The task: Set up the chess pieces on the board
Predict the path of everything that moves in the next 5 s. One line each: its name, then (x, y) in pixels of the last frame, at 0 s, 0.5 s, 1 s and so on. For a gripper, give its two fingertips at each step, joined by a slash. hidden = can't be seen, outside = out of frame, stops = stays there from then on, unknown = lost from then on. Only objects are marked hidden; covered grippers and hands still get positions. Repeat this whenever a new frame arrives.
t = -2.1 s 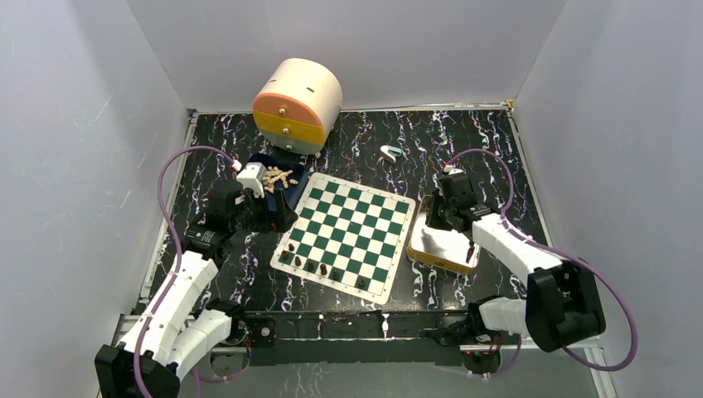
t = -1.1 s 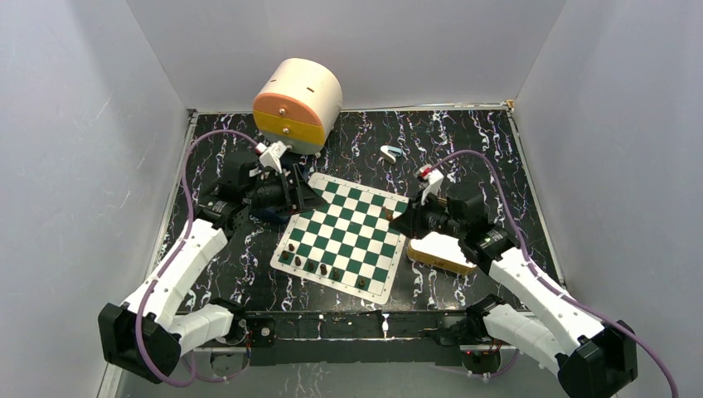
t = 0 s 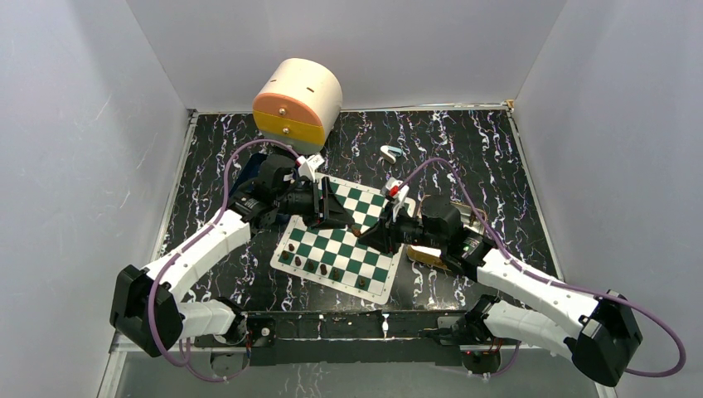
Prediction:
dark brown chess piece: (355, 231) (354, 235) (333, 230) hidden hidden hidden hidden hidden (303, 252) stops
dark brown chess piece: hidden (358, 240) (365, 237) (376, 238) (381, 237) (383, 237) (385, 237) (386, 236) (386, 236) (379, 241) (369, 247)
robot's left gripper: (346, 226)/(354, 221) (349, 228)/(351, 227) (333, 227)/(335, 227) (304, 228)/(308, 228) (300, 237)/(303, 237) (300, 239)/(304, 239) (300, 242)/(304, 242) (300, 245)/(304, 245) (299, 246)/(305, 246) (307, 228)/(318, 227) (349, 221)/(362, 221)
robot's right gripper: (358, 238)/(360, 236) (357, 242)/(358, 239) (364, 242)/(366, 239) (375, 240)/(377, 237) (380, 240)/(382, 238) (381, 242)/(384, 239) (382, 241)/(385, 239) (384, 240)/(387, 238) (385, 240)/(387, 238) (380, 245)/(382, 242) (366, 249)/(367, 246)

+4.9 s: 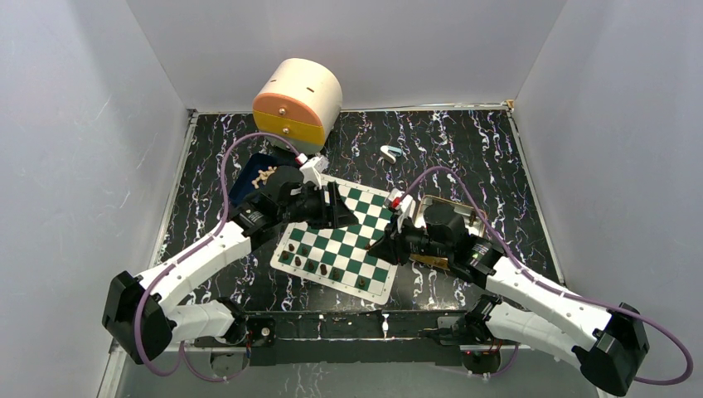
dark brown chess piece: (369, 247) (366, 242) (362, 236) (363, 230) (362, 217) (359, 214) (359, 215) (372, 229) (382, 246) (379, 273) (375, 287)
robot's left gripper: (344, 220)/(357, 220) (358, 230)/(366, 228) (362, 233)/(366, 231) (360, 228)/(362, 226) (359, 213)/(360, 210) (357, 210)/(357, 206) (356, 209)/(356, 205) (336, 212)/(351, 199) (286, 206)/(317, 207) (250, 207)/(285, 210) (233, 206)/(270, 206)
robot's right gripper: (368, 250)/(370, 247) (361, 242)/(363, 240) (360, 236)/(362, 234) (359, 232)/(365, 225) (359, 225)/(364, 220) (361, 213)/(363, 211) (360, 211)/(360, 211) (377, 220)/(377, 220) (390, 248)/(390, 248) (385, 279)/(385, 279) (377, 282)/(377, 282)

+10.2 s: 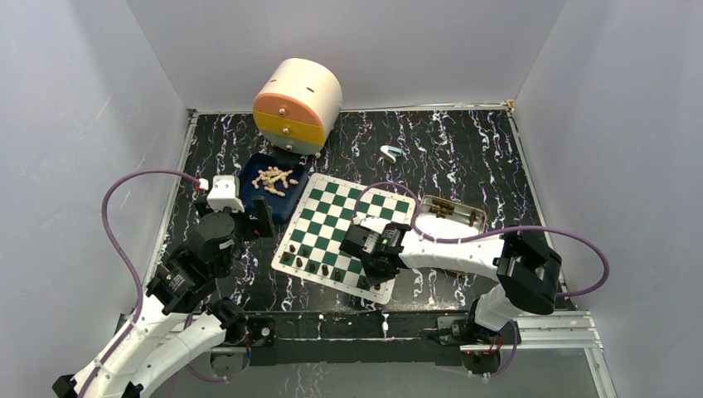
robot's left gripper: (233, 207)/(270, 206) (233, 207)/(270, 206) (249, 210)/(286, 213) (273, 216)/(304, 227) (275, 217)/(304, 228) (274, 217)/(304, 228) (274, 216)/(304, 228) (274, 217)/(304, 228) (277, 217)/(305, 227) (292, 217)/(316, 228) (325, 232)/(340, 231)
robot's right gripper: (375, 281)/(379, 280) (373, 281)/(382, 279) (381, 247)/(391, 246) (428, 207)/(436, 208) (436, 208)/(450, 209) (435, 210)/(450, 212) (434, 215)/(450, 218) (435, 212)/(449, 215) (440, 215)/(448, 217) (435, 214)/(444, 216) (408, 208)/(416, 206)

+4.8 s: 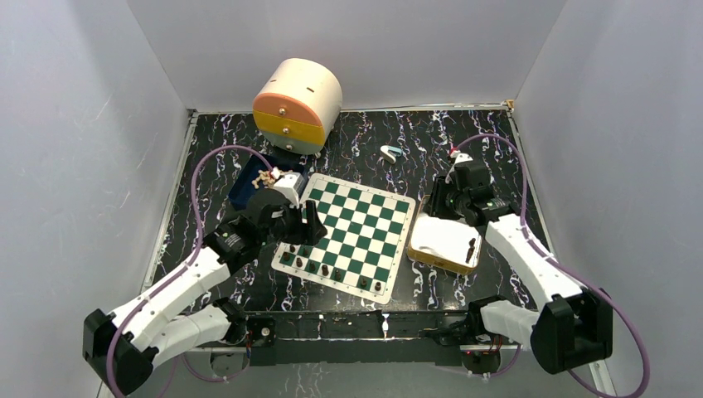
robot's left gripper: (306, 227)/(326, 230) (342, 214)/(353, 212) (357, 222)/(364, 219) (361, 223)/(365, 220) (362, 223)/(364, 221) (363, 223)/(365, 220) (363, 227)/(364, 226) (362, 222)/(363, 222) (324, 209)/(339, 214) (300, 215)/(327, 226) (293, 211)/(321, 224)
robot's right gripper: (425, 209)/(433, 209) (376, 224)/(381, 216) (359, 229)/(363, 219) (355, 228)/(359, 217) (357, 227)/(362, 217) (358, 226)/(363, 216) (355, 232)/(363, 217) (363, 236)/(377, 219) (398, 223)/(417, 219) (438, 209)/(453, 206) (461, 228)/(467, 226)

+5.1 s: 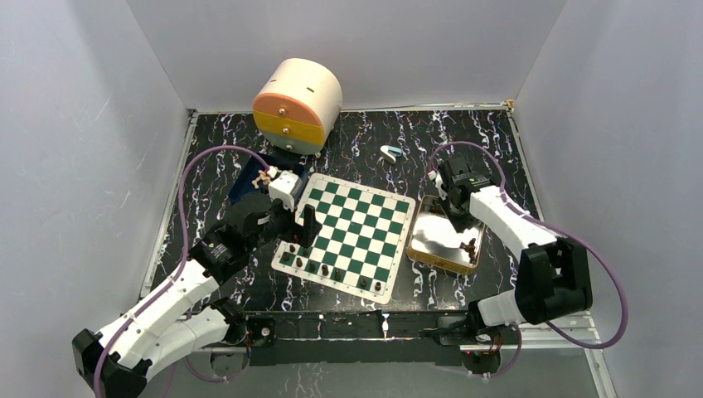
robot's left gripper: (293, 211)/(321, 224) (294, 211)/(321, 225) (294, 212)/(321, 227) (298, 215)/(323, 229) (296, 214)/(321, 228) (282, 211)/(310, 224) (257, 203)/(290, 213) stops
robot's right gripper: (461, 230)/(466, 228) (461, 246)/(466, 242) (462, 247)/(468, 243) (464, 244)/(467, 243) (450, 217)/(453, 216) (388, 221)/(390, 219) (354, 234)/(356, 232) (350, 245)/(352, 243) (344, 249)/(346, 247) (342, 254)/(346, 250) (337, 247)/(342, 242)

